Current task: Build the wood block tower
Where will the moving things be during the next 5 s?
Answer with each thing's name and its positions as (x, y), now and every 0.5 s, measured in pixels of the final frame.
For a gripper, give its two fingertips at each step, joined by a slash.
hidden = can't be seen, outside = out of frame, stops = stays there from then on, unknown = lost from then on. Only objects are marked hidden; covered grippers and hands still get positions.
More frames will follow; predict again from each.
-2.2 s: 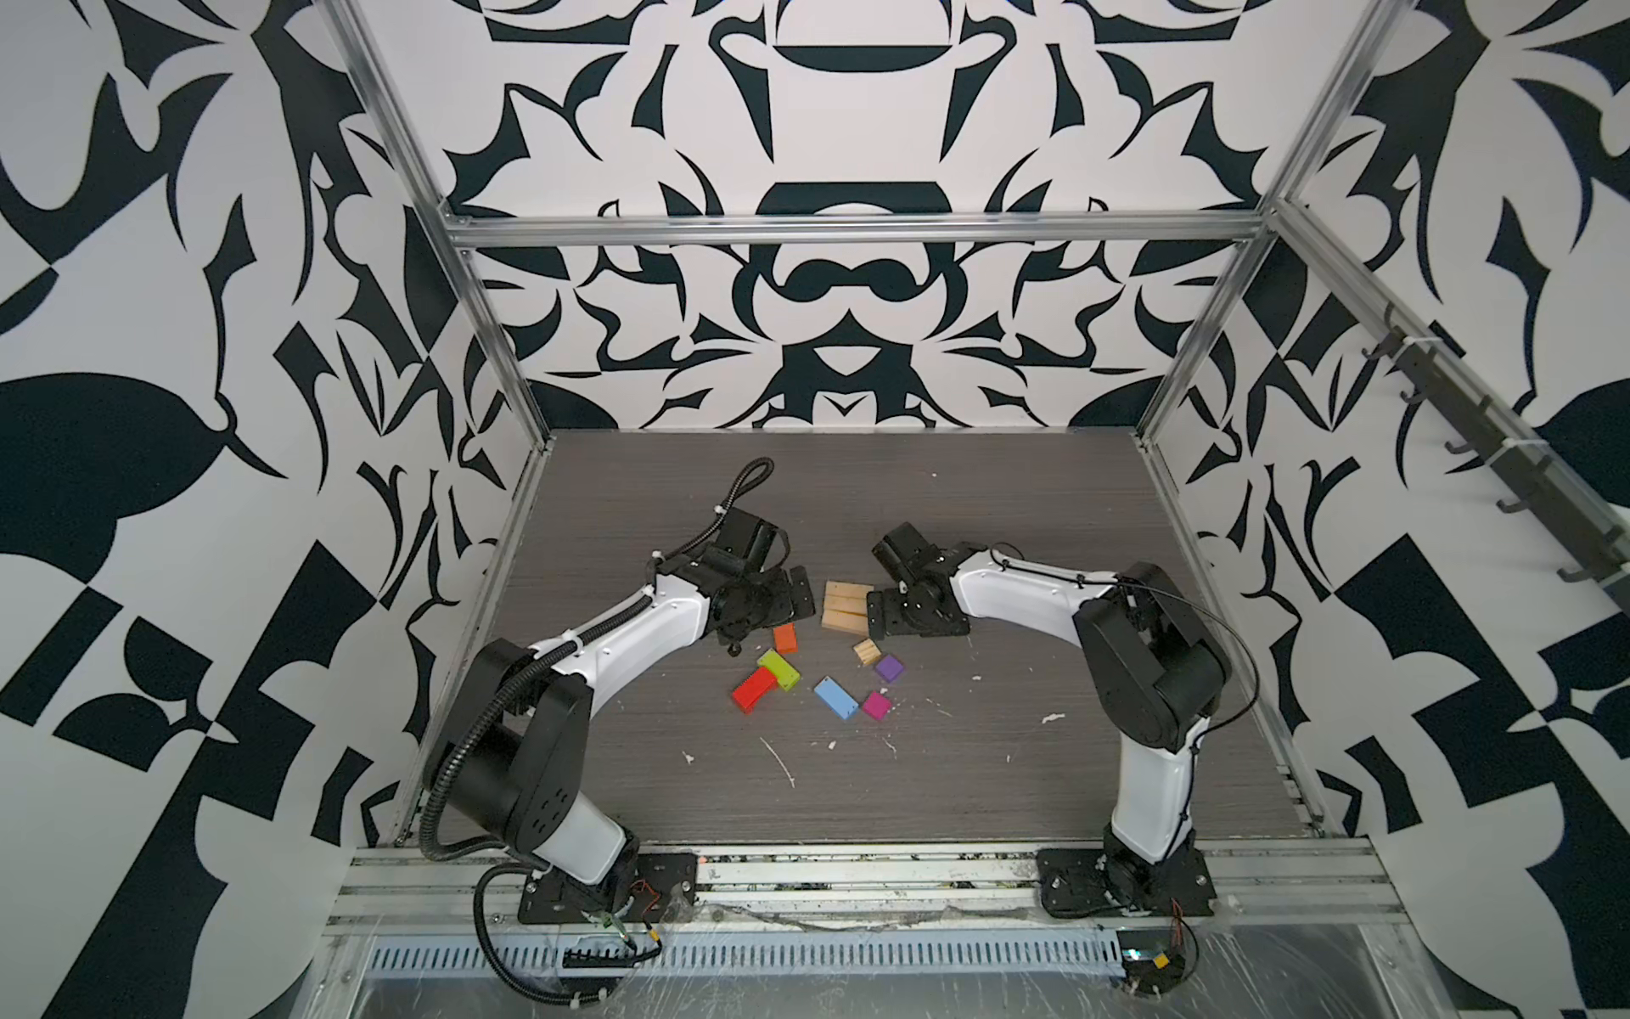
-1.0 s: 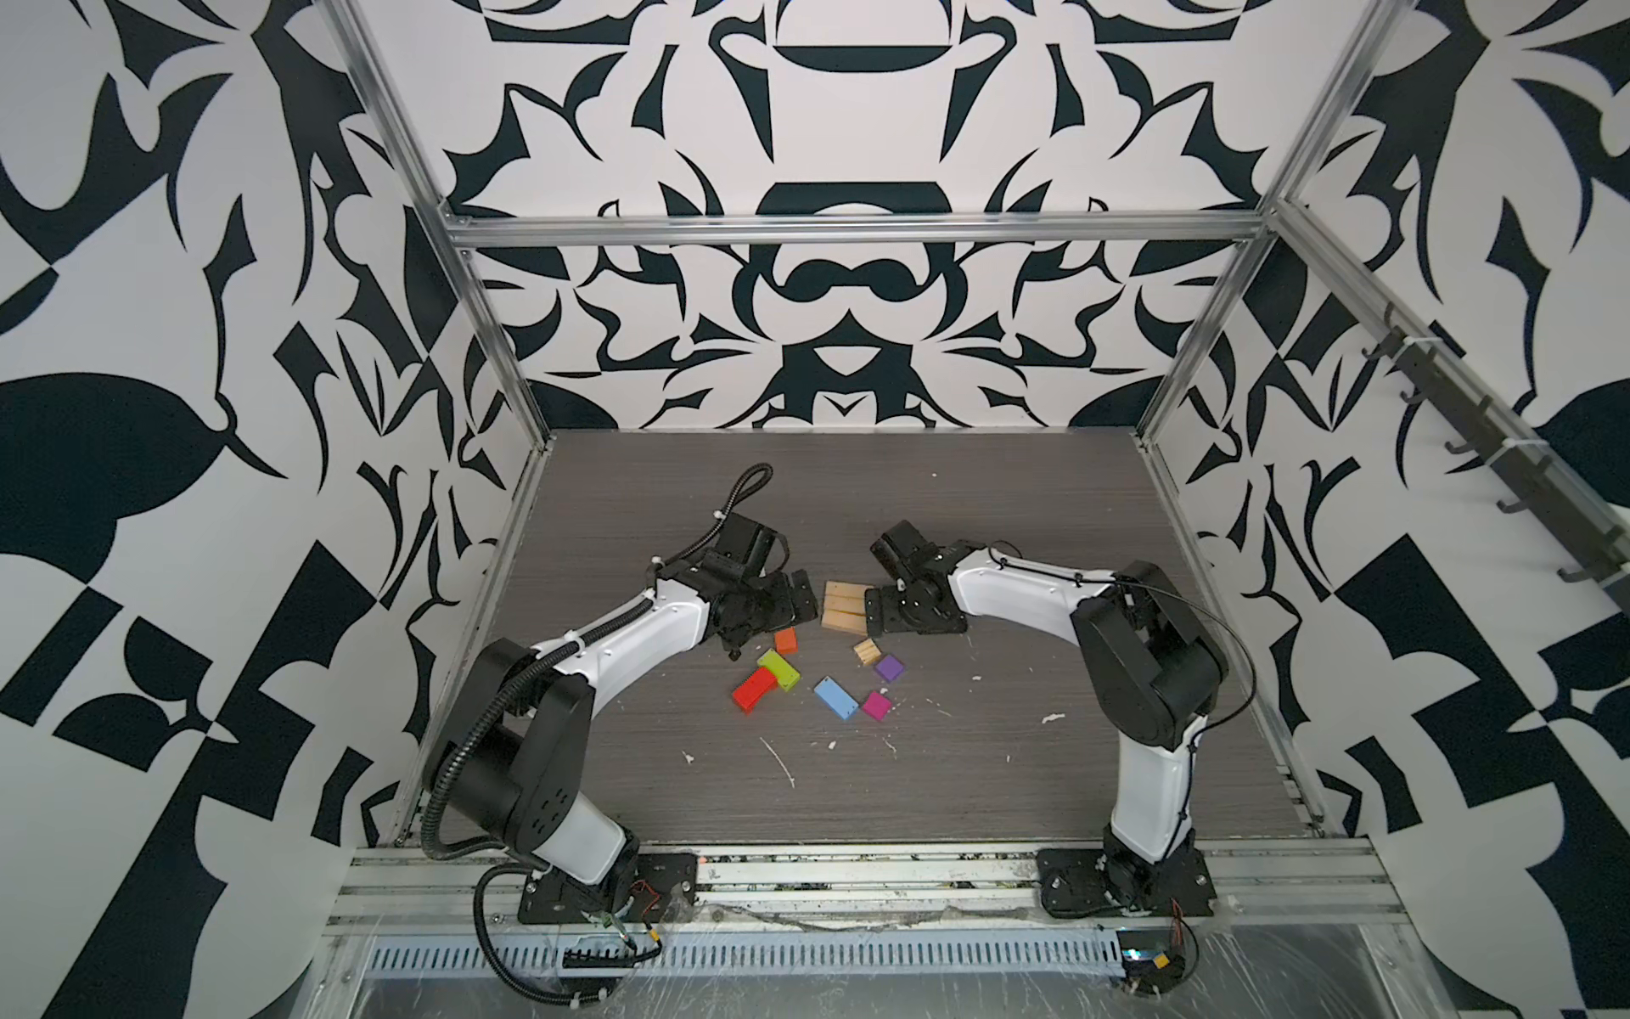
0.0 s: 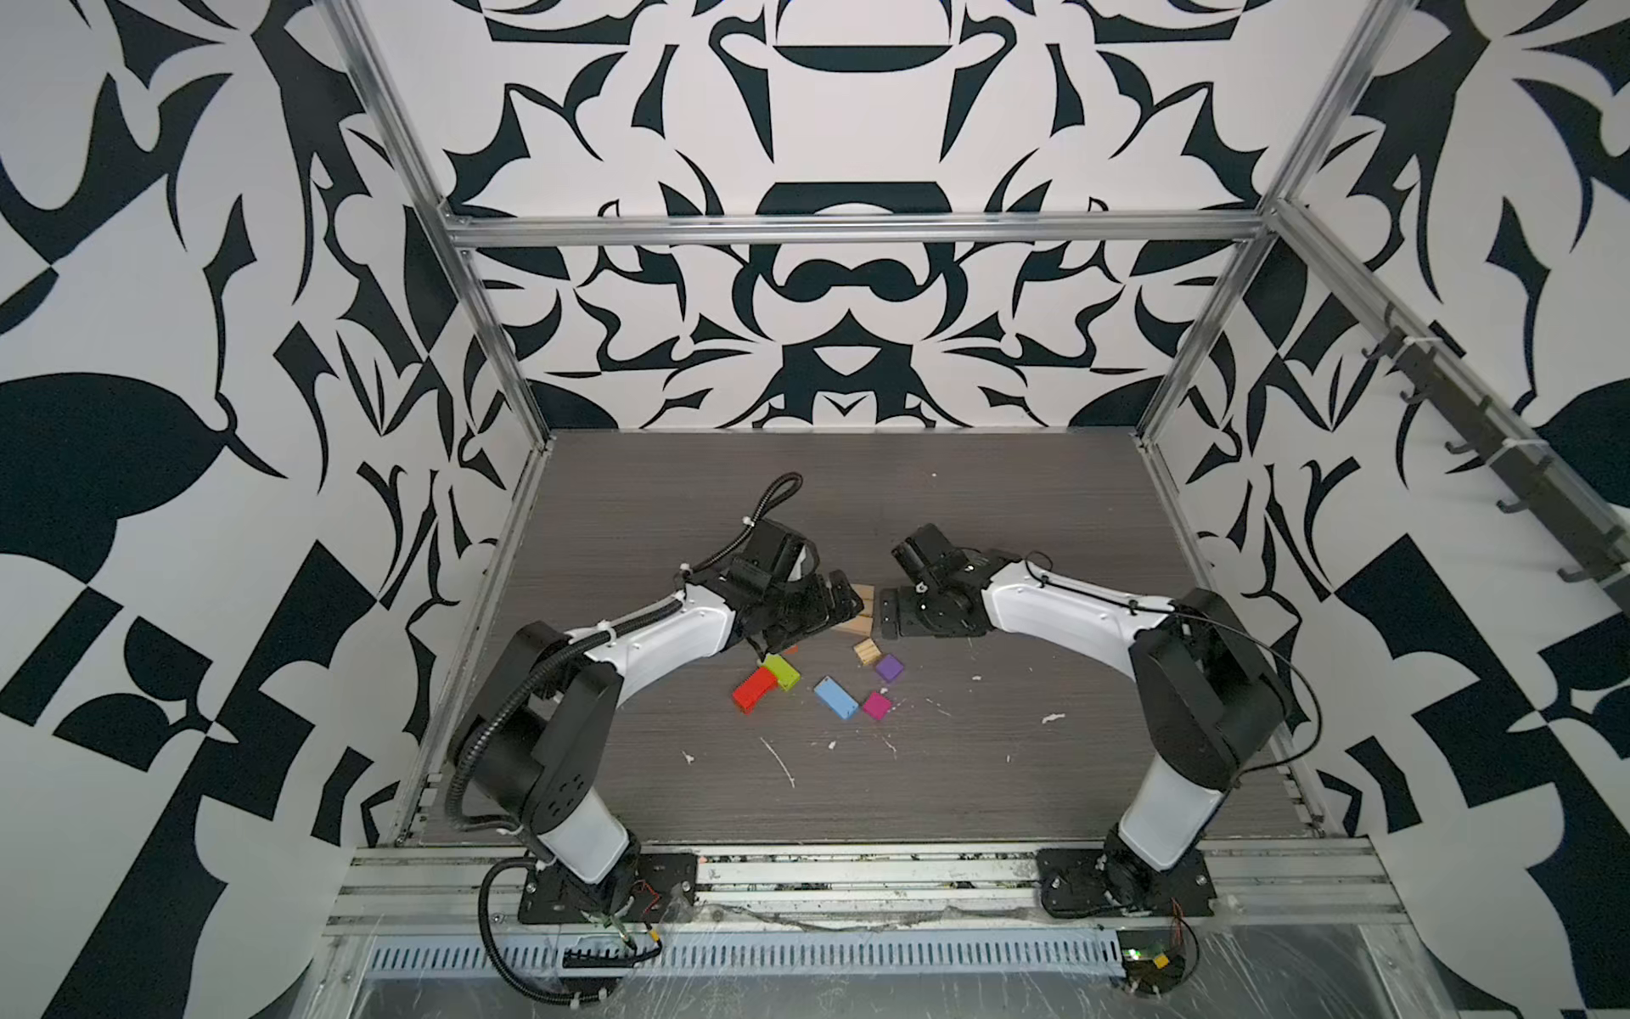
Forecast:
robot's left gripper: (810, 631)/(862, 606) (840, 651)/(892, 627) (858, 648)/(910, 626) (861, 643)/(914, 621) (860, 639)/(914, 617) (861, 638)/(914, 616) (860, 637)/(914, 615) (861, 637)/(914, 615) (863, 636)/(919, 618) (841, 603)/(902, 590) (773, 611)/(831, 594)
robot's right gripper: (890, 619)/(951, 618) (933, 619)/(996, 625) (939, 621)/(1002, 629) (941, 619)/(1004, 627) (941, 619)/(1004, 627) (941, 621)/(1004, 629) (941, 623)/(1003, 631) (940, 623)/(1003, 631) (938, 624)/(1001, 632) (931, 625)/(992, 629) (918, 626)/(975, 627)

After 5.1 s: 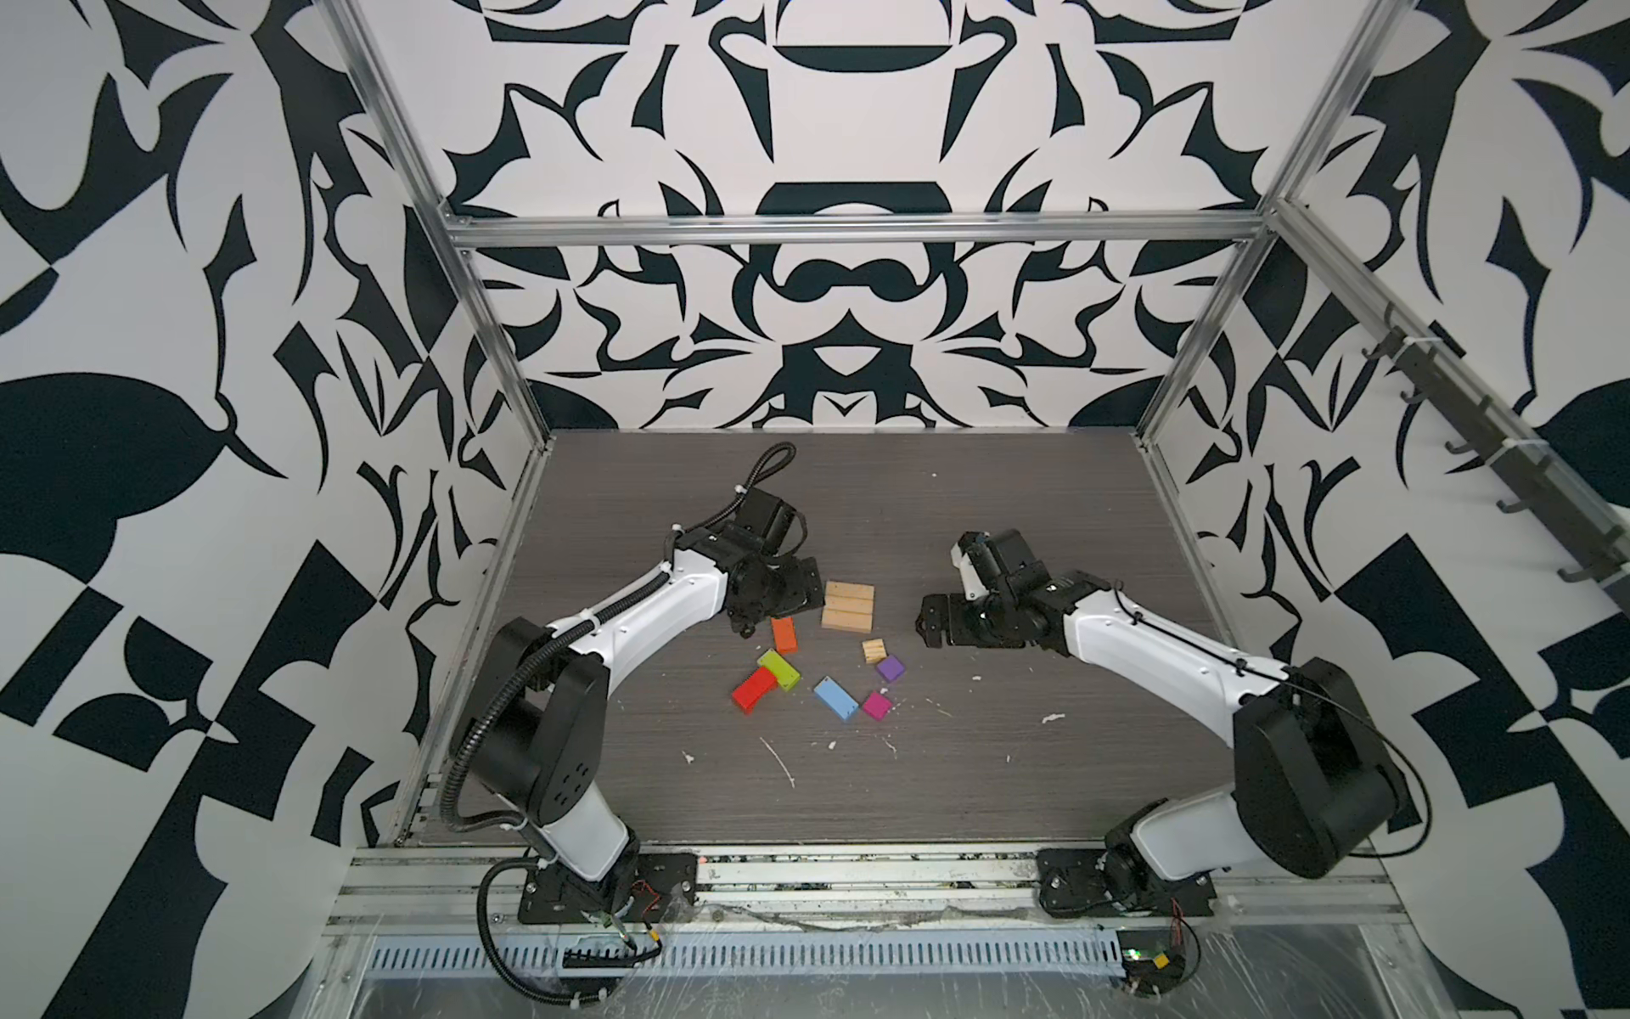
orange block: (785, 634) (785, 634) (785, 634) (785, 634) (785, 637) (785, 635) (794, 620) (812, 598) (827, 593) (835, 597) (838, 602)
robot's left gripper: (767, 614)/(821, 597) (763, 632)/(804, 621) (763, 633)/(798, 625) (768, 634)/(797, 629) (771, 634)/(791, 630) (771, 632)/(791, 629) (781, 621)/(800, 618) (806, 586)/(826, 584) (825, 583)/(844, 583) (832, 592)/(851, 593) (836, 593)/(854, 594)

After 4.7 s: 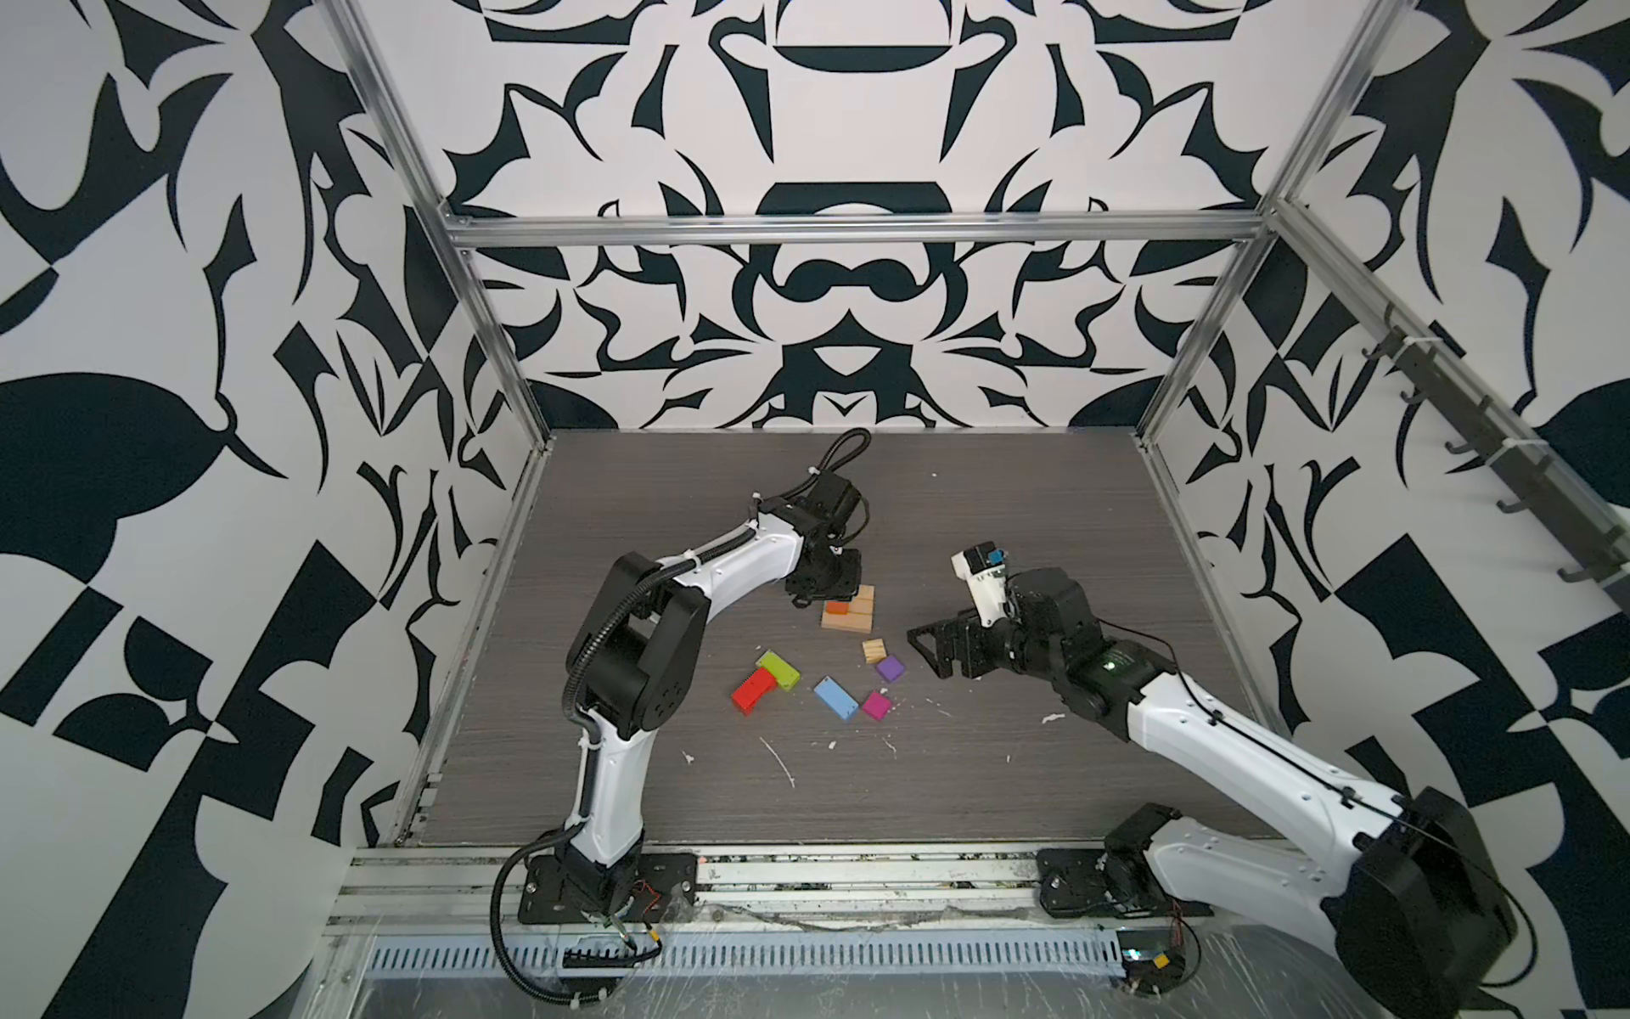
robot's left gripper: (834, 593)/(852, 593) (834, 598)/(853, 598) (835, 599)/(853, 599) (834, 600)/(854, 600) (834, 600)/(855, 600) (833, 600)/(856, 599) (831, 598)/(860, 598) (832, 592)/(865, 591) (831, 584)/(867, 583) (811, 587)/(854, 585) (772, 593)/(832, 586)
robot's right gripper: (909, 635)/(957, 617) (908, 636)/(956, 618) (908, 637)/(956, 618) (907, 637)/(955, 618) (907, 638)/(956, 619) (907, 638)/(955, 619) (907, 640)/(956, 621) (907, 641)/(955, 622) (905, 644)/(953, 624) (894, 653)/(937, 630) (871, 668)/(909, 644)

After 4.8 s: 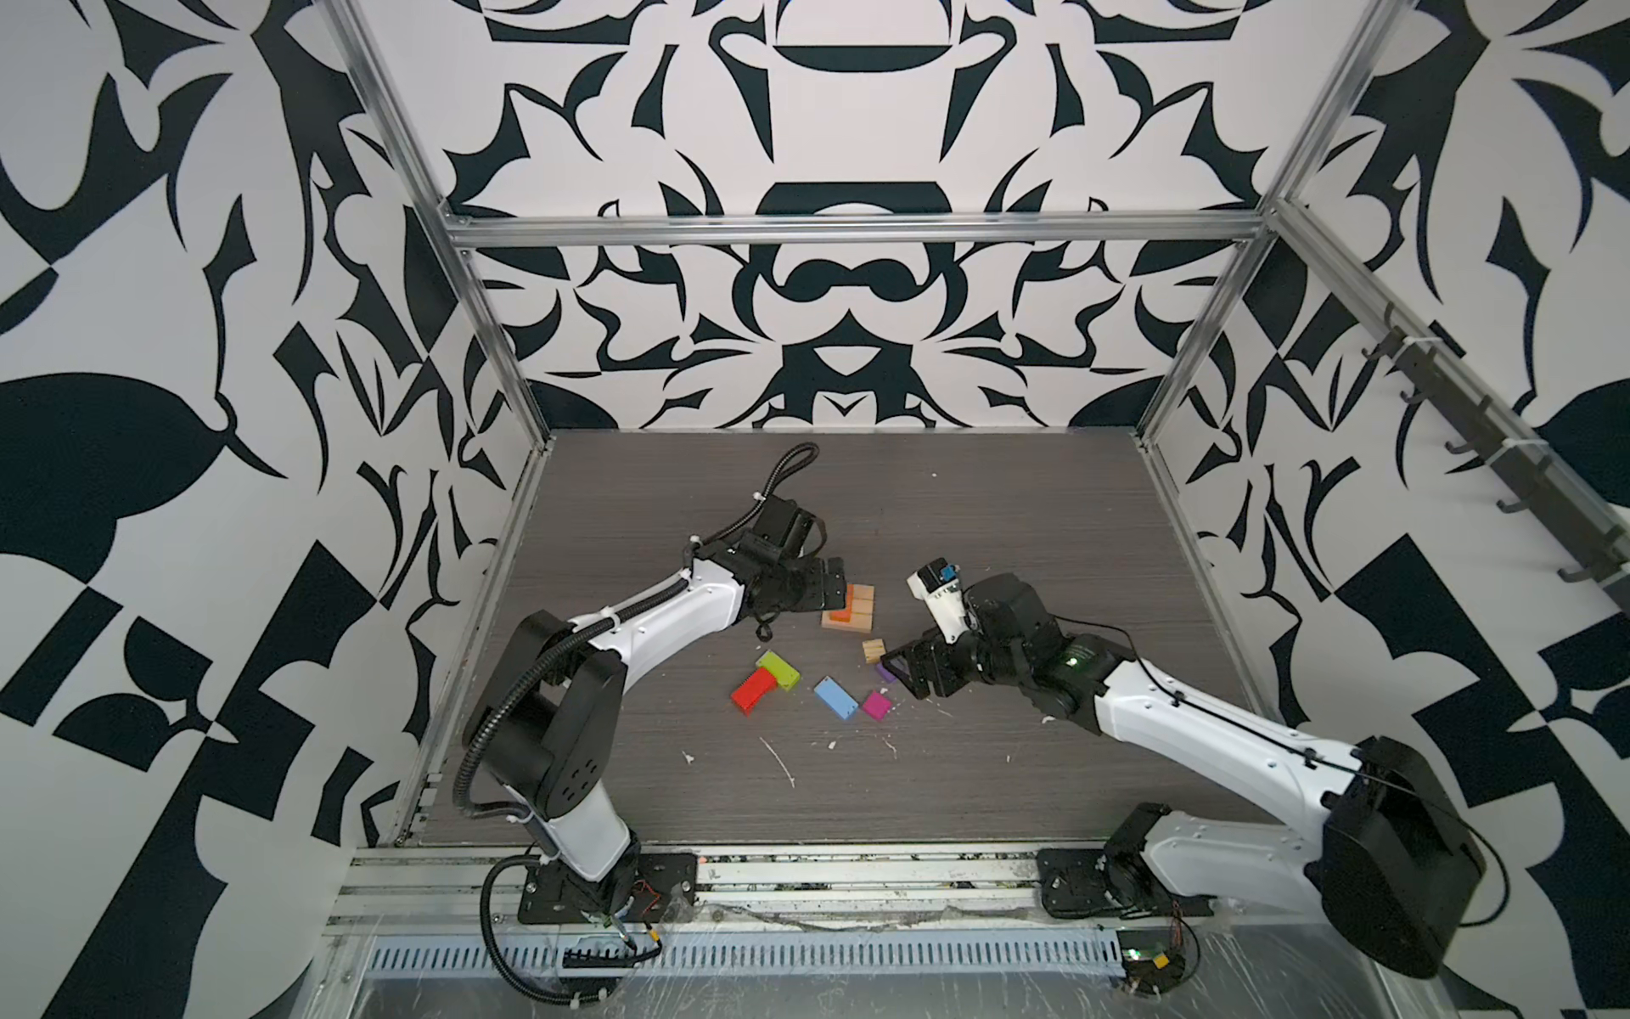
light blue block: (835, 698) (835, 698) (835, 698) (835, 698) (835, 698) (838, 698) (835, 679) (846, 649) (879, 601) stops
robot's left gripper: (784, 594)/(844, 588) (752, 592)/(810, 579) (740, 597)/(796, 578) (733, 602)/(790, 583) (734, 603)/(790, 583) (736, 604)/(792, 584) (738, 607)/(794, 586) (744, 614)/(798, 593) (753, 612)/(806, 591) stops
robot's right gripper: (883, 662)/(922, 638) (859, 677)/(896, 650) (838, 694)/(868, 667) (824, 703)/(847, 681) (829, 710)/(846, 691) (835, 705)/(847, 692) (831, 697)/(843, 684) (846, 652)/(861, 644) (874, 610)/(888, 610) stops

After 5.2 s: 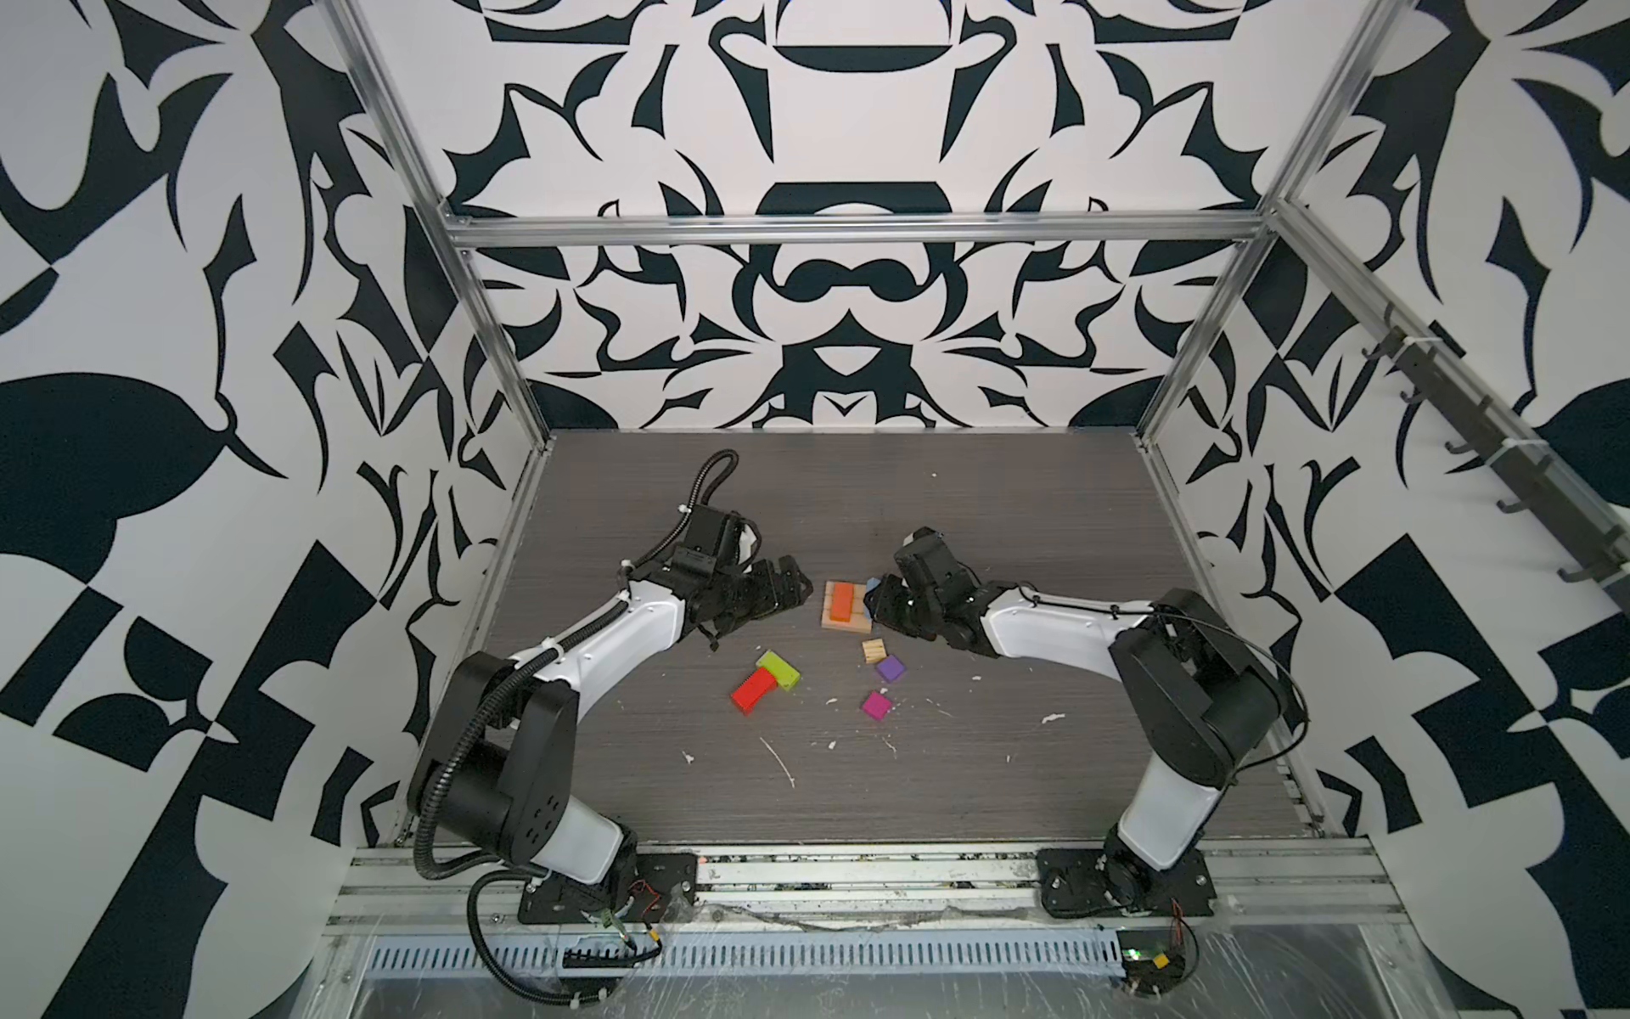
robot's left gripper: (759, 609)/(810, 588) (760, 609)/(811, 588) (760, 608)/(811, 587) (760, 608)/(811, 587) (760, 608)/(811, 587) (760, 608)/(811, 587) (760, 608)/(811, 587) (760, 608)/(811, 587) (760, 608)/(811, 587) (752, 620)/(805, 598) (731, 632)/(787, 603)

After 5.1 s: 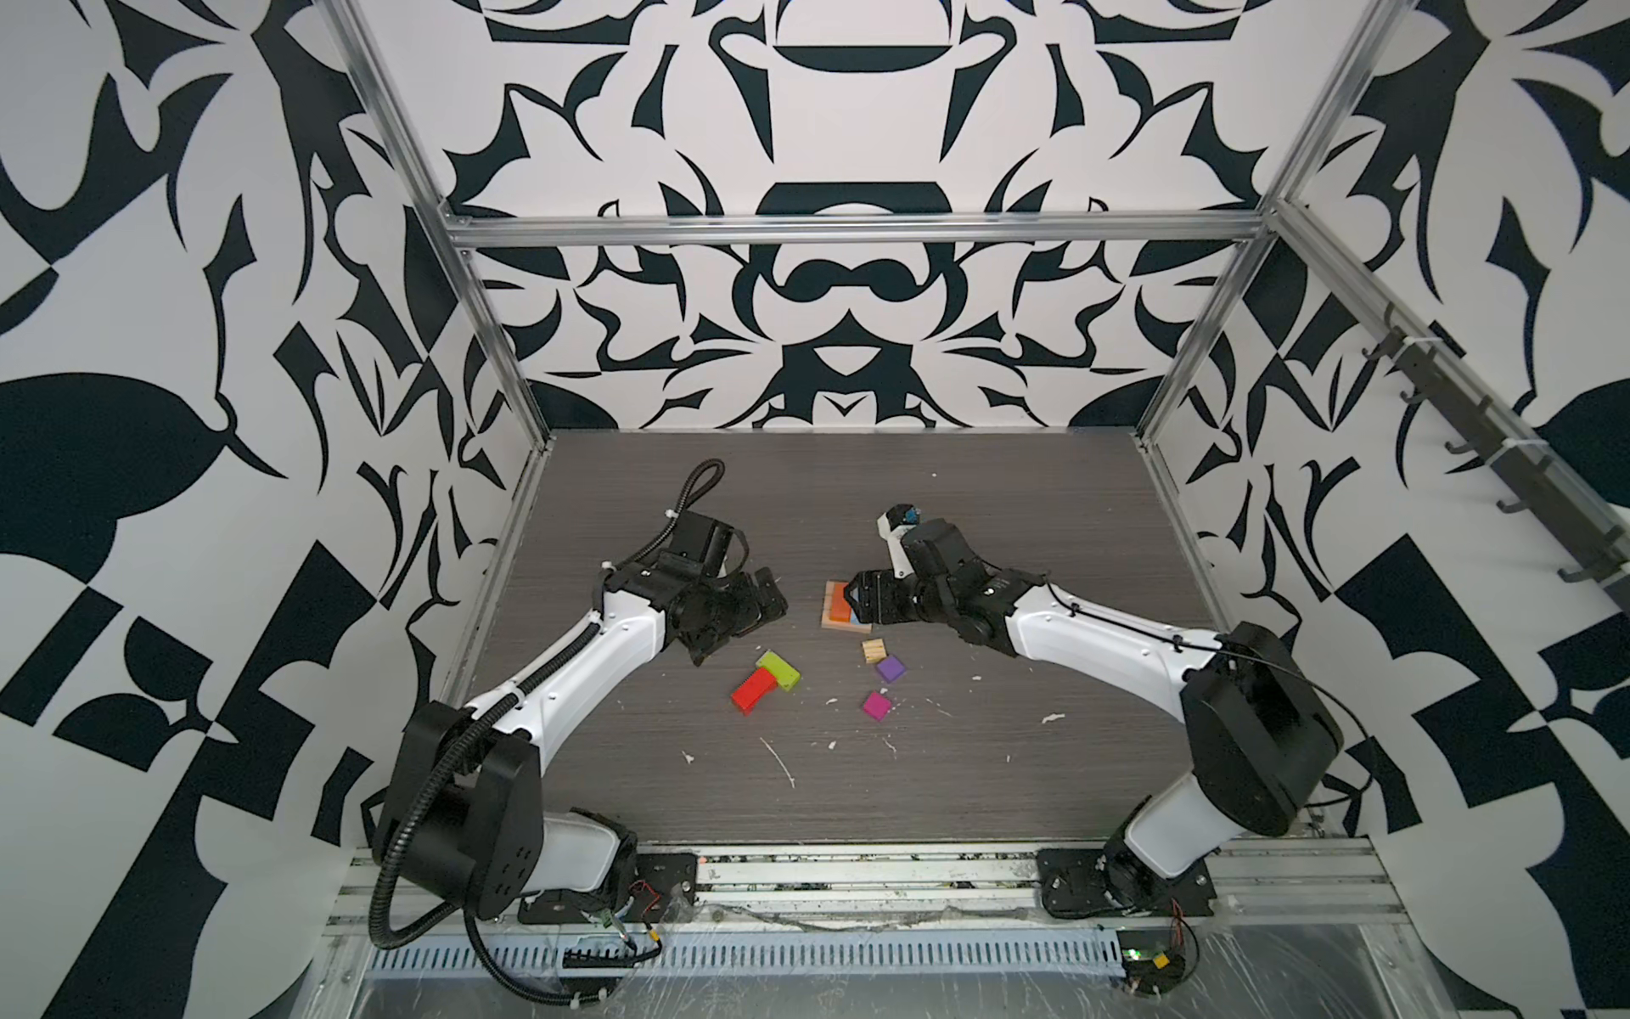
red block: (754, 688) (754, 688) (754, 688) (754, 688) (754, 688) (754, 688) (755, 691) (756, 692) (756, 690) (762, 662) (787, 611)
robot's left gripper: (728, 636)/(785, 605) (719, 671)/(772, 628) (715, 697)/(769, 650) (718, 707)/(768, 668) (727, 706)/(772, 674) (732, 706)/(775, 675) (733, 706)/(774, 677) (735, 702)/(775, 678) (733, 700)/(774, 683) (738, 662)/(780, 652) (761, 609)/(803, 607)
robot's right gripper: (844, 594)/(887, 590) (839, 607)/(883, 598) (837, 610)/(881, 601) (838, 614)/(881, 603) (841, 623)/(884, 611) (843, 622)/(885, 609) (843, 623)/(886, 610) (846, 626)/(889, 612) (848, 628)/(891, 615) (849, 621)/(892, 607) (862, 624)/(904, 610)

